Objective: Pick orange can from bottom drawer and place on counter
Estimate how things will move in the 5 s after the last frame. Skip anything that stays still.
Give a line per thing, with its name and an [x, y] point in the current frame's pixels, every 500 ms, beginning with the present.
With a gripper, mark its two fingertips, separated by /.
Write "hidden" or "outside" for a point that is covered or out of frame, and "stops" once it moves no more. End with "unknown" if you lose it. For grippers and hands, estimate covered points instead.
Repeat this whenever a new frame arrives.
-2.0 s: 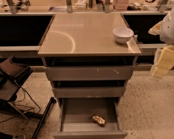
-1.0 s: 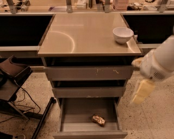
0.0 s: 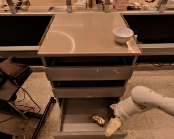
gripper with yellow fingers: [107, 135]/[110, 106] [106, 135]/[110, 107] [103, 128]/[112, 102] [101, 119]/[114, 95] [99, 118]/[111, 94] [94, 118]/[105, 96] [87, 116]/[95, 99] [85, 117]/[94, 101] [86, 116]/[95, 103] [88, 115]/[98, 106] [89, 113]/[100, 108]

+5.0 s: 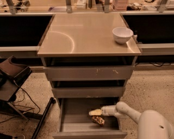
gripper with yellow fingers: [89, 113]/[100, 108] [90, 113]/[101, 108] [89, 113]/[100, 107] [89, 114]/[99, 107] [88, 116]/[99, 108] [94, 117]/[108, 108] [94, 121]/[110, 110] [87, 122]/[102, 112] [86, 122]/[100, 114] [86, 123]/[100, 113] [85, 128]/[96, 117]

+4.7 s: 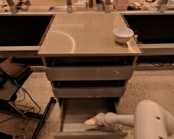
orange can: [99, 120] [97, 124] [96, 126] [96, 126] [95, 127] [97, 119] [100, 112] [104, 107] [112, 107] [113, 101] [115, 95]
gripper with yellow fingers: [85, 123]/[100, 113] [86, 130]/[95, 119] [87, 131]/[93, 121] [88, 129]/[93, 122] [90, 128]/[93, 122] [92, 120]/[96, 114] [94, 113]/[99, 106] [98, 107]/[104, 101] [106, 107]/[113, 101] [108, 101]/[115, 94] [109, 95]/[117, 87]

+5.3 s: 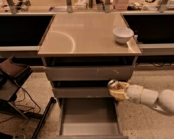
orange can: [116, 90] [117, 78] [116, 68] [110, 45] [103, 26] [96, 23] [93, 25] [96, 32] [96, 35] stops
gripper with yellow fingers: [110, 91]/[119, 83] [110, 79]/[119, 70] [109, 69]/[119, 59] [102, 48]/[112, 36] [95, 29]/[105, 15] [88, 26]/[98, 13] [86, 28]/[95, 15] [89, 34]/[97, 23] [90, 37]/[98, 26] [90, 38]/[98, 27] [89, 38]/[98, 27]

